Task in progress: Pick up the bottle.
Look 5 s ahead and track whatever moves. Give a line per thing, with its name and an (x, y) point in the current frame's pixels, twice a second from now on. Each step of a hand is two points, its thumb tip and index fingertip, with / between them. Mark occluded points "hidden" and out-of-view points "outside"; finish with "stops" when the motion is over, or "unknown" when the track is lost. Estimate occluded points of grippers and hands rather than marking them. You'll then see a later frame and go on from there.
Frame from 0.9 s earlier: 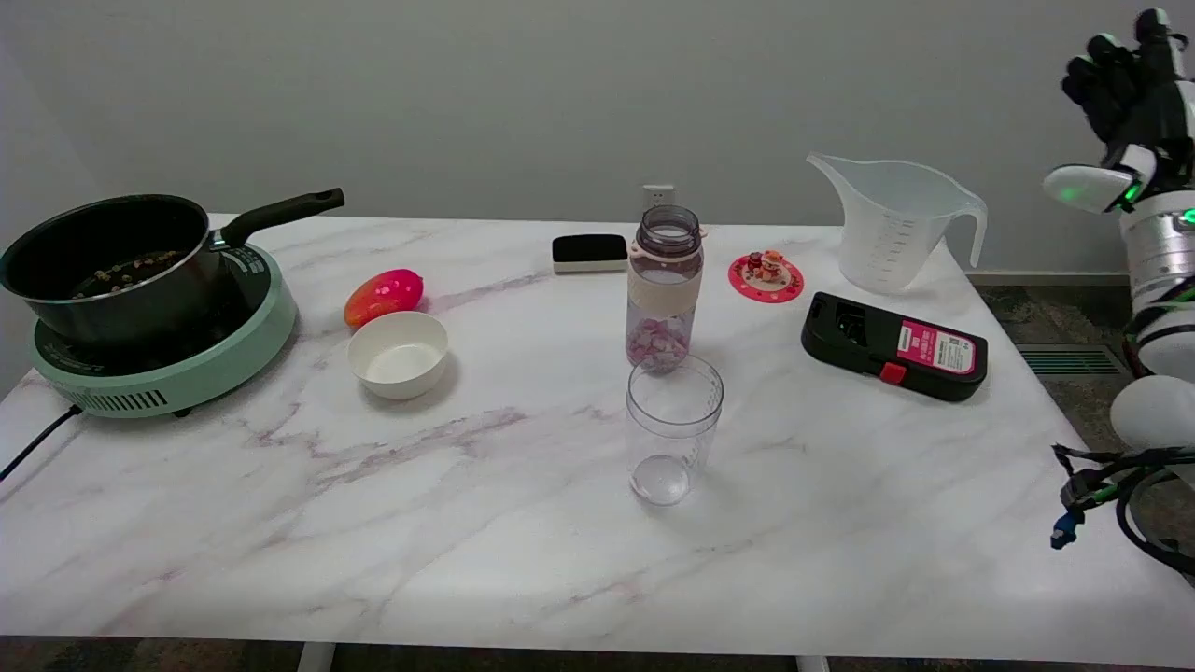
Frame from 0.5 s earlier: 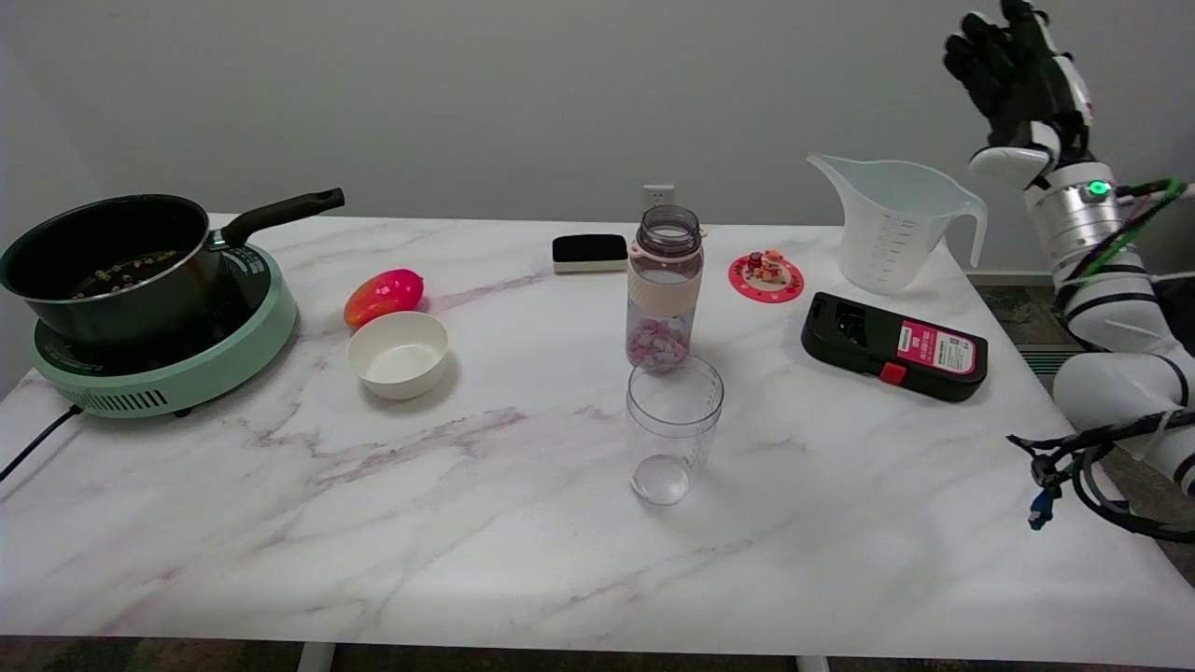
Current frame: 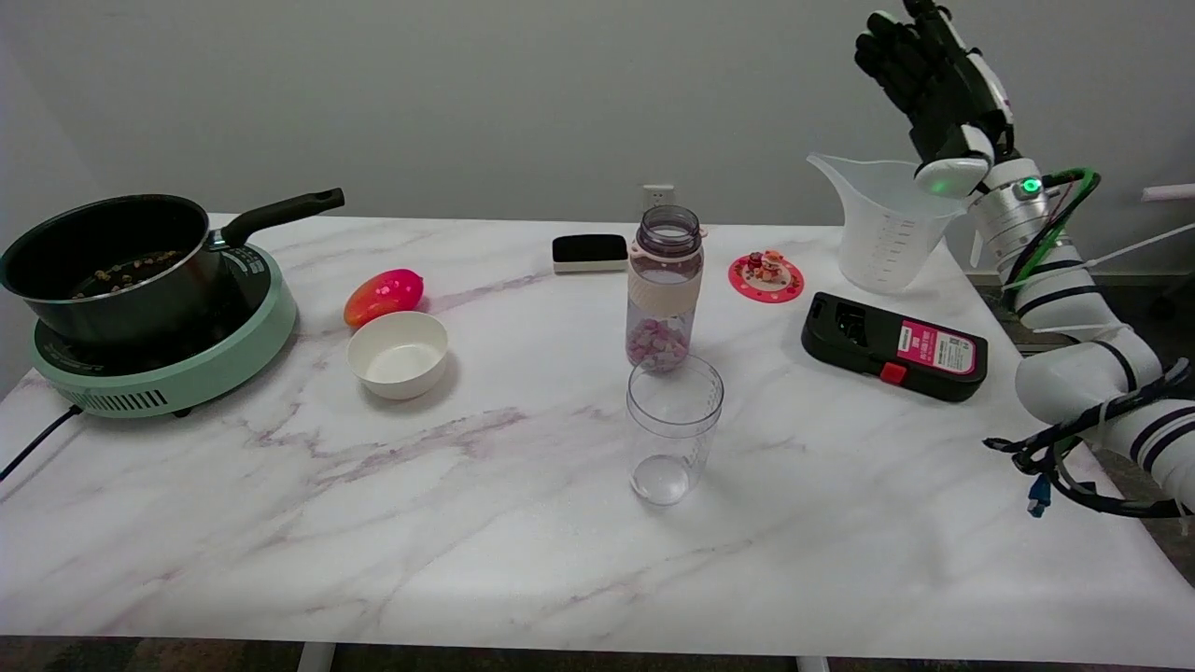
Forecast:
five-fingered robot hand: (922, 179)/(863, 52) (881, 224)/(814, 88) (847, 268)/(773, 140) (811, 301)/(734, 183) (772, 310)/(699, 203) (740, 318)/(673, 219) (706, 318)/(657, 227) (672, 318)/(643, 234) (653, 317)/(643, 250) stops

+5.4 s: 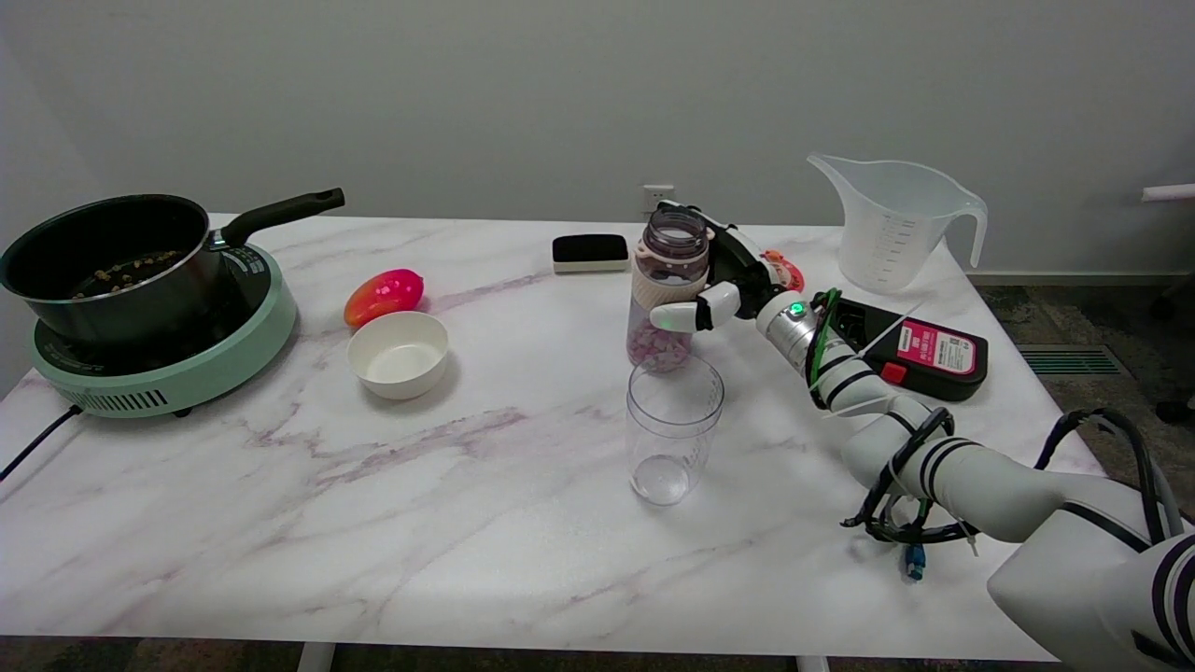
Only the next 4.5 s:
translucent pink bottle: (667, 289) (671, 288) (674, 289) (673, 292) (671, 293) (675, 292) (687, 264) (703, 235) (726, 224) (749, 213)
five-fingered robot hand: (655, 317)/(648, 248) (658, 314)/(654, 247) (661, 315)/(657, 249) (660, 318)/(653, 252) (658, 319)/(649, 252) (662, 318)/(652, 249) (673, 294)/(664, 222) (688, 270)/(678, 193) (709, 266)/(698, 176) (731, 263)/(718, 160)

